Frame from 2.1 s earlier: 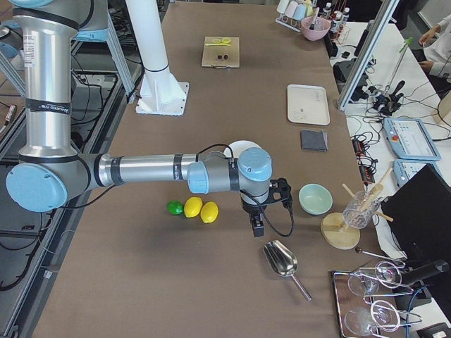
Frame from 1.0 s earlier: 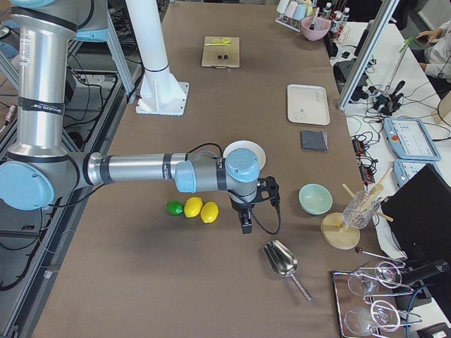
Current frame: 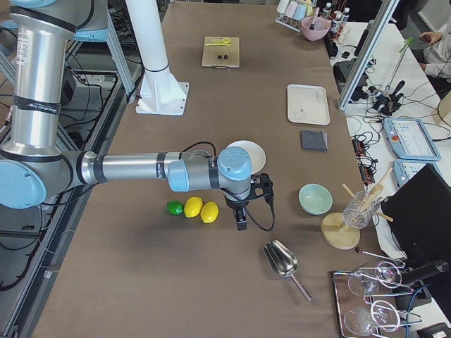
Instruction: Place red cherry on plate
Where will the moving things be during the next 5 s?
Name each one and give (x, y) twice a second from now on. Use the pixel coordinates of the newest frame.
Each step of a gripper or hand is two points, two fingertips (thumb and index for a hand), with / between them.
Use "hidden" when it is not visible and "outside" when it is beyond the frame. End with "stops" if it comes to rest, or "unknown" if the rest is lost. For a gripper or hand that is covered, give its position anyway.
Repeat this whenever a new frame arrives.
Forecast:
human hand on the left: (425, 39)/(419, 37) (425, 39)/(420, 36) (426, 38)/(420, 35) (431, 33)/(426, 34) (433, 33)/(428, 37) (430, 41)/(425, 44) (427, 48)/(422, 51) (425, 49)/(421, 51) (424, 44)/(420, 46) (423, 53)/(419, 54) (421, 60)/(417, 61)
robot's right gripper: (236, 201)/(241, 225) (233, 202)/(238, 225) (231, 199)/(236, 223) (237, 190)/(241, 214) (243, 176)/(249, 197) (247, 161)/(252, 181) (250, 158)/(253, 177) (255, 164)/(257, 182) (255, 168)/(256, 185) (250, 167)/(251, 181) (247, 170)/(247, 172)

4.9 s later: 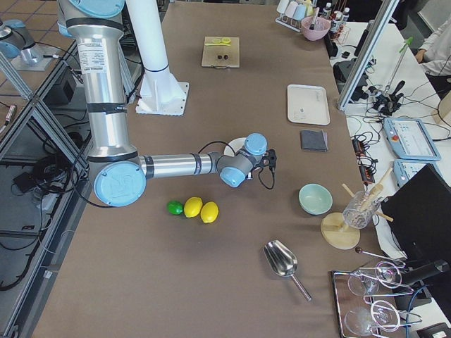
round white plate: (244, 154) (244, 137) (243, 121) (239, 110) (236, 105) (236, 103) stops
robot's left gripper: outside/(246, 1) (251, 3)/(249, 8) (247, 19)/(247, 24) (235, 37)/(236, 43) (228, 47)/(228, 52) (226, 49)/(226, 54) (225, 51)/(225, 56) (224, 53)/(224, 57) (223, 55)/(223, 58) (224, 56)/(224, 56) (226, 57)/(226, 57)
robot's right gripper: (247, 171)/(247, 172) (247, 160)/(247, 162) (244, 132)/(244, 133) (237, 118)/(237, 119) (234, 116)/(234, 117) (234, 115)/(234, 116) (233, 111)/(232, 112) (234, 105)/(233, 110) (234, 95)/(230, 110) (234, 96)/(230, 111) (239, 98)/(234, 114)

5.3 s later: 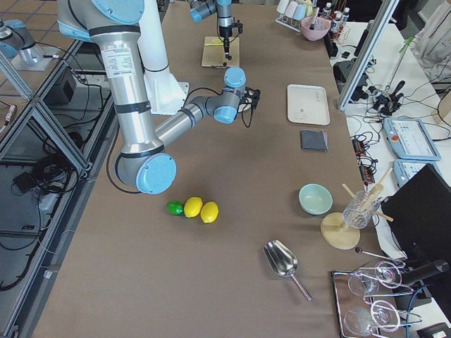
dark red cherry: (229, 58) (232, 68) (234, 78) (237, 87) (239, 97) stops
dark red cherry: (225, 64) (227, 79) (230, 94) (231, 97) stops
human hand on the left: outside outside outside outside outside outside (419, 55)/(414, 56) (413, 48)/(407, 49) (408, 42)/(400, 42) (407, 44)/(400, 46) (408, 45)/(400, 46)
robot's left gripper: (230, 63)/(230, 64) (231, 76)/(231, 77) (232, 81)/(232, 82) (243, 66)/(246, 70) (258, 40)/(258, 47) (262, 14)/(257, 20) (256, 5)/(250, 11) (250, 3)/(245, 8) (247, 2)/(243, 7) stops
robot's right gripper: (240, 107)/(236, 124) (242, 120)/(239, 138) (241, 130)/(239, 148) (246, 133)/(245, 152) (251, 148)/(251, 169) (247, 173)/(250, 195) (244, 193)/(248, 217) (240, 201)/(244, 226) stops

